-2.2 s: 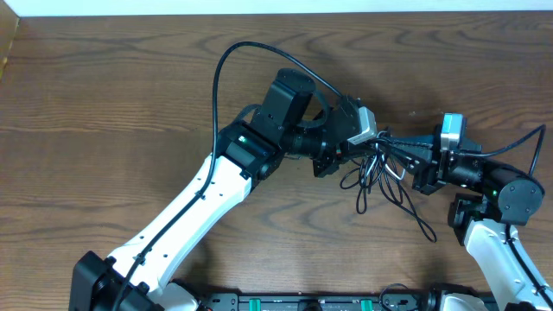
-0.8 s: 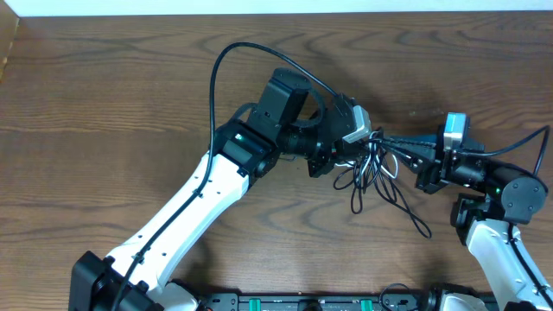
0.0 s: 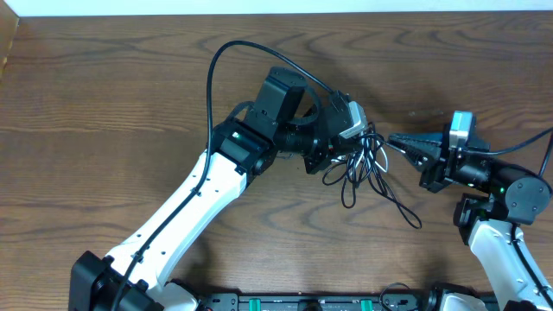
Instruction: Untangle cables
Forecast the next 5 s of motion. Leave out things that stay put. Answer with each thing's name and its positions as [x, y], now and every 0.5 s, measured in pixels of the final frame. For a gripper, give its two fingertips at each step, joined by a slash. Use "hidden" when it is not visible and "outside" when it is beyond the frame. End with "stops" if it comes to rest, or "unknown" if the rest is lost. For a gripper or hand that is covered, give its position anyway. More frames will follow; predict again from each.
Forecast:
black cable: [365, 169] [364, 168] [361, 164] [360, 160] [360, 157] [361, 158] [360, 158] [365, 161] [371, 164] [377, 164] [383, 163]
white cable: [363, 155] [362, 154] [359, 151] [358, 146] [358, 142] [360, 144] [359, 144] [364, 147] [370, 150] stops
robot's left gripper: [362, 144]/[362, 145] [361, 142]/[362, 144] [359, 139]/[359, 141] [357, 130]/[358, 132] [358, 127]/[359, 129] [361, 130]/[361, 131] [359, 129]/[360, 131] [369, 139]/[369, 141] [372, 131]/[372, 133] [373, 129]/[374, 131] [382, 136]/[382, 138]
robot's right gripper: [389, 139]/[389, 139] [393, 138]/[393, 138] [392, 140]/[392, 140] [387, 158]/[394, 128] [387, 157]/[394, 130] [390, 145]/[391, 140] [387, 150]/[392, 132] [389, 141]/[390, 138] [390, 139]/[390, 139] [382, 140]/[382, 140] [382, 137]/[382, 137]

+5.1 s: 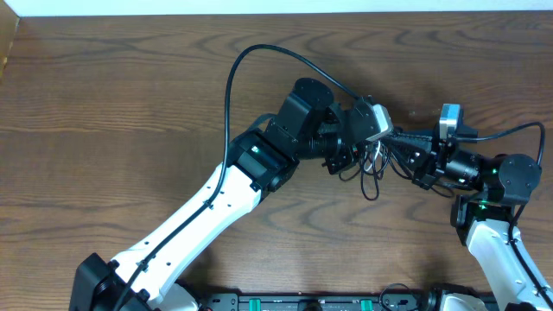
black cable: [384, 163] [385, 167] [386, 172] [389, 173] [389, 167] [386, 161] [386, 161] [386, 162] [385, 164] [384, 164] [395, 128]
white cable: [373, 153] [377, 157] [381, 164] [385, 165] [385, 156] [381, 148] [381, 148] [381, 151] [379, 154] [376, 155] [389, 121]
robot's left gripper: [382, 136]/[382, 138] [383, 141]/[384, 143] [391, 147]/[398, 171] [387, 138]/[399, 173] [362, 115]/[382, 157] [344, 91]/[369, 134] [365, 118]/[379, 161] [371, 128]/[381, 159] [376, 134]/[381, 149] [377, 139]/[377, 141] [358, 133]/[358, 135]
robot's right gripper: [382, 137]/[382, 137] [381, 138]/[381, 138] [383, 137]/[383, 137] [383, 134]/[383, 134] [385, 127]/[385, 127] [385, 127]/[385, 127] [385, 128]/[385, 128] [384, 129]/[384, 129] [383, 132]/[383, 132] [382, 133]/[383, 132] [388, 146]/[404, 113]

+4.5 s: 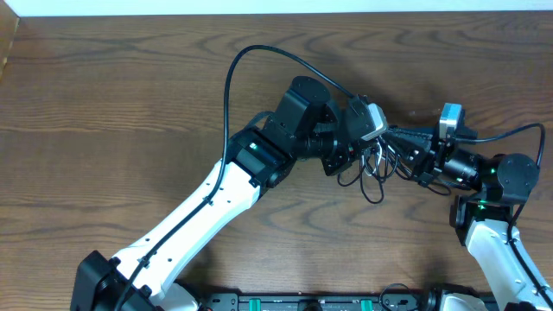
black cable: [384, 164] [395, 128] [378, 173] [373, 229] stops
white cable: [376, 155] [389, 121] [381, 162] [375, 216] stops
robot's left gripper: [377, 139]/[377, 141] [358, 133]/[358, 135] [357, 131]/[360, 142] [351, 119]/[362, 155] [340, 119]/[355, 160] [336, 119]/[352, 159] [332, 116]/[350, 155] [324, 149]/[340, 186] [349, 202]/[351, 246] [356, 205]/[355, 248] [365, 229]/[360, 270]
robot's right gripper: [382, 133]/[383, 132] [388, 146]/[404, 113] [393, 137]/[396, 130] [390, 144]/[393, 135] [385, 167]/[387, 147] [379, 189]/[381, 160] [380, 183]/[390, 150] [393, 149]/[413, 128] [430, 136]/[456, 123] stops

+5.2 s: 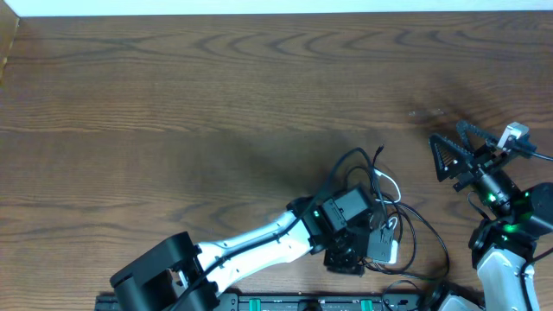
black cable: [375, 229] [377, 221] [346, 158] [312, 193] [312, 194] [312, 194] [313, 192] [319, 188] [327, 188] [335, 191] [341, 195]
white cable: [378, 216] [378, 205] [337, 138] [302, 183] [304, 187] [304, 187] [305, 186] [313, 181] [322, 177] [331, 179] [338, 183]
robot's left gripper: [370, 244]/[365, 273] [367, 226]/[367, 228] [330, 154]/[331, 155] [333, 136]/[333, 137] [319, 154]/[333, 183] [313, 182]/[332, 215] [308, 188]/[327, 213] [327, 194]/[328, 195] [343, 171]/[344, 173] [337, 181]/[338, 183] [343, 182]/[343, 184]
robot's right gripper: [432, 136]/[457, 124] [431, 136]/[457, 125] [421, 146]/[445, 128] [392, 171]/[409, 137] [390, 172]/[405, 139] [390, 168]/[405, 139] [391, 164]/[408, 136] [398, 152]/[403, 144] [373, 165]/[381, 143] [371, 168]/[380, 143] [371, 170]/[379, 145]

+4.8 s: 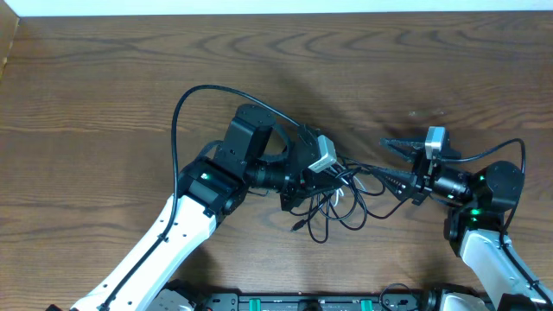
black cable: [340, 194] [343, 195] [353, 191] [362, 187] [363, 189] [360, 188] [363, 189] [366, 186] [367, 185] [367, 182] [367, 178]
white cable: [337, 183] [340, 183] [350, 180] [360, 177] [363, 178] [362, 177] [367, 179] [368, 175] [369, 173] [368, 170] [367, 164]
robot's left gripper: [342, 182]/[342, 184] [345, 180]/[345, 181] [357, 176]/[357, 178] [365, 179]/[365, 181] [363, 173]/[367, 184] [368, 173]/[369, 175] [375, 176]/[376, 178] [367, 159]/[373, 174] [368, 155]/[374, 170] [368, 162]/[369, 164] [350, 142]/[351, 143]
robot's right gripper: [371, 169]/[379, 144] [371, 170]/[378, 146] [371, 168]/[379, 146] [374, 159]/[374, 159] [375, 155]/[375, 155] [373, 159]/[378, 147] [376, 153]/[376, 153] [377, 149]/[377, 149] stops

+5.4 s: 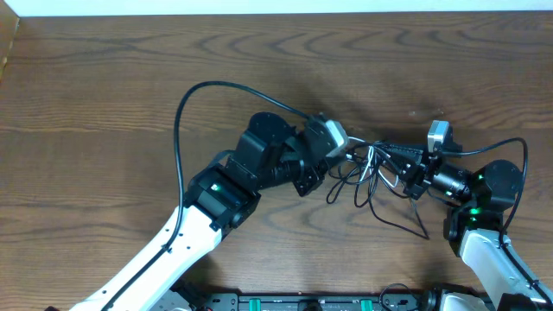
black cable: [375, 181] [374, 183] [372, 185] [371, 188] [373, 190] [374, 190] [374, 190] [374, 191] [367, 190] [355, 184] [350, 173]
white cable: [370, 162] [371, 167] [372, 170] [373, 172] [372, 174] [372, 175] [371, 176] [370, 176] [364, 176] [351, 170] [346, 158]
robot's left gripper: [339, 144]/[346, 157] [348, 144]/[357, 161] [356, 148]/[357, 149] [356, 144]/[366, 167] [359, 153]/[366, 171] [361, 157]/[366, 172] [359, 151]/[368, 178] [366, 161]/[366, 163] [364, 163]/[365, 165] [356, 158]/[357, 160] [341, 141]/[342, 143]
robot's right gripper: [378, 148]/[378, 148] [377, 150]/[377, 150] [375, 154]/[375, 154] [375, 154]/[375, 154] [374, 157]/[374, 157] [374, 158]/[374, 158] [373, 160]/[373, 160] [373, 162]/[373, 162] [374, 160]/[374, 160] [374, 159]/[374, 159] [377, 156]/[377, 156]

